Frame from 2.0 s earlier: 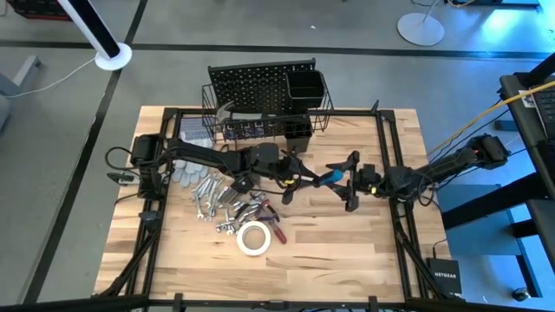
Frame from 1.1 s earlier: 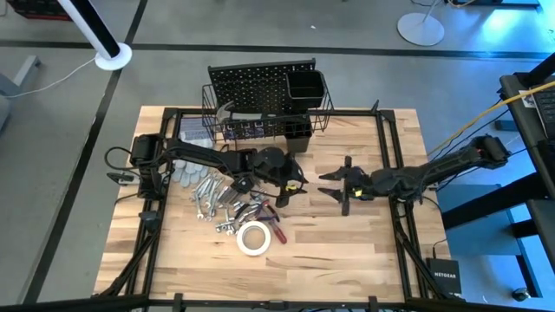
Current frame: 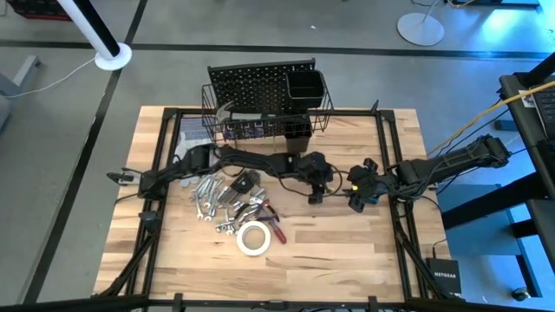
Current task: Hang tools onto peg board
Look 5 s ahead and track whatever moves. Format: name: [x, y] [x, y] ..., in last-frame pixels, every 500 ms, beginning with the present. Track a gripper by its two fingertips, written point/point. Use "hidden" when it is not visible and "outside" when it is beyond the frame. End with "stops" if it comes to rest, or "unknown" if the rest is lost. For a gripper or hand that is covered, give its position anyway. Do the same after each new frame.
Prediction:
blue-handled screwdriver: [352, 197] [352, 198] [349, 196] [339, 212] [324, 206] [313, 201] [311, 196] [311, 192] [311, 188] [316, 180] [323, 172]
robot's left gripper: [332, 180]/[331, 189] [328, 184]/[327, 190] [326, 190]/[326, 191] [316, 205]/[316, 206] [296, 205]/[296, 205] [286, 196]/[286, 196] [284, 191]/[284, 192] [284, 189]/[284, 190] [284, 189]/[284, 190] [286, 189]/[286, 190] [277, 181]/[278, 187]
robot's right gripper: [343, 190]/[348, 180] [342, 190]/[346, 180] [342, 195]/[346, 185] [349, 209]/[351, 198] [348, 207]/[351, 196] [341, 205]/[344, 193] [341, 208]/[344, 197] [318, 203]/[321, 189] [316, 194]/[318, 176] [314, 184]/[314, 174] [320, 169]/[323, 159]

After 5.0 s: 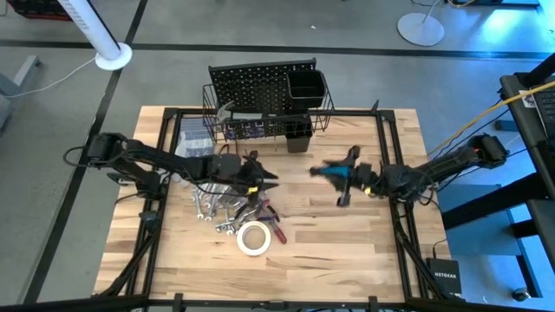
blue-handled screwdriver: [323, 172] [322, 155] [320, 139] [316, 129] [310, 128] [310, 127] [311, 126] [309, 127] [302, 128] [290, 127] [281, 127]
robot's left gripper: [277, 181]/[278, 187] [264, 183]/[264, 190] stops
robot's right gripper: [320, 169]/[323, 159] [337, 137]/[342, 131] [323, 125]/[328, 119] [313, 123]/[317, 117] [308, 124]/[313, 118] [308, 123]/[312, 117] [308, 120]/[314, 115] [315, 119]/[321, 112] [325, 135]/[329, 130] [312, 123]/[313, 122] [312, 126]/[312, 126]

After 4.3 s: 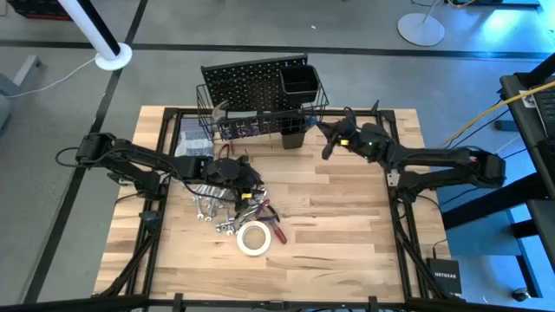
blue-handled screwdriver: [293, 127] [284, 127] [275, 128] [268, 128] stops
purple and red pliers: [259, 212] [259, 212] [259, 212] [259, 212] [259, 212] [260, 212] [260, 206] [266, 189] [268, 183] [269, 181] [295, 178]
robot's left gripper: [264, 184]/[264, 191] [264, 184]/[264, 191] [262, 189]/[262, 196] [261, 196]/[262, 203] [264, 200]/[266, 206] [269, 200]/[270, 204] [273, 197]/[274, 199] [278, 171]/[279, 173] [276, 164]/[277, 166] [276, 165]/[278, 168] [265, 173]/[268, 182]
robot's right gripper: [316, 122]/[316, 122] [312, 123]/[312, 123] [312, 157]/[312, 156] [306, 195]/[306, 195] [303, 198]/[303, 197] [303, 195]/[303, 195] [304, 194]/[304, 194] [298, 194]/[298, 190] [273, 198]/[276, 189] [273, 187]/[274, 185] [292, 181]/[294, 178]

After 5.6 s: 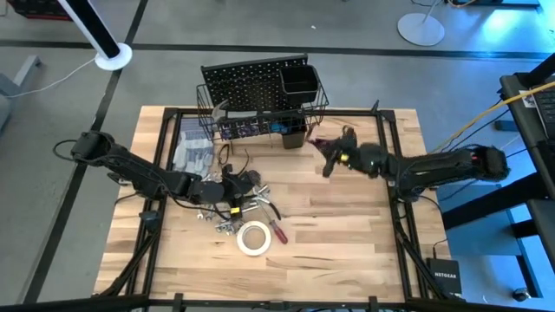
purple and red pliers: [316, 139] [308, 135] [300, 132] [293, 129] stops
robot's left gripper: [255, 186]/[257, 195] [255, 186]/[257, 195] [255, 186]/[257, 195] [254, 189]/[256, 198] [260, 194]/[260, 204] [260, 193]/[260, 202] [246, 195]/[247, 204] [242, 195]/[243, 204] [242, 198]/[244, 206] [242, 200]/[243, 208] [241, 196]/[243, 204]
robot's right gripper: [313, 142]/[315, 140] [305, 124]/[307, 122] [301, 122]/[306, 116] [304, 157]/[306, 146] [299, 204]/[300, 192] [299, 204]/[301, 191] [289, 212]/[291, 199] [277, 216]/[279, 205] [272, 211]/[275, 201] stops

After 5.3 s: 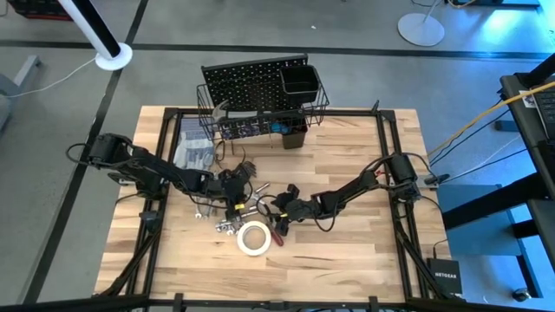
black-handled pliers: [254, 205] [256, 205] [265, 196] [265, 194] [264, 195] [263, 196] [265, 194] [268, 192] [271, 189] stops
robot's left gripper: [241, 194]/[243, 200] [242, 193]/[243, 195] [247, 186]/[247, 188] [244, 188]/[245, 192] [248, 188]/[249, 197] [247, 191]/[248, 199] [249, 192]/[250, 193] [257, 181]/[257, 183] [263, 178]/[264, 180] stops
robot's right gripper: [268, 213]/[272, 202] [270, 211]/[274, 200] [278, 205]/[282, 194] [284, 203]/[288, 192] [285, 205]/[289, 194] [286, 205]/[289, 194] [287, 205]/[291, 193] [289, 205]/[291, 193] [279, 204]/[279, 192] [273, 199]/[273, 188] [277, 201]/[275, 187]

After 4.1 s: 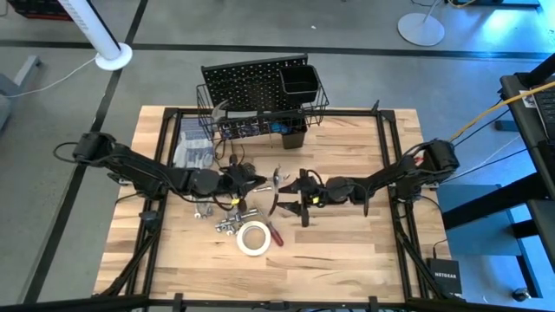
black-handled pliers: [271, 189] [271, 187] [271, 185] [271, 184] [272, 184] [275, 183] [292, 175] [311, 157] [305, 145] [300, 133] [299, 128]
robot's left gripper: [265, 179]/[265, 181] [265, 180]/[266, 182] [265, 180]/[265, 182] [265, 180]/[266, 183] [267, 182]/[267, 185] [267, 182]/[267, 186] [248, 179]/[249, 187] [244, 185]/[246, 193] stops
robot's right gripper: [275, 203]/[276, 191] [274, 203]/[272, 191] [275, 197]/[274, 183] [273, 188]/[273, 170] [263, 197]/[260, 177] [261, 188]/[261, 181] [281, 175]/[282, 169] [308, 152]/[311, 147] [306, 127]/[309, 122] [293, 122]/[297, 116] [299, 126]/[308, 113]

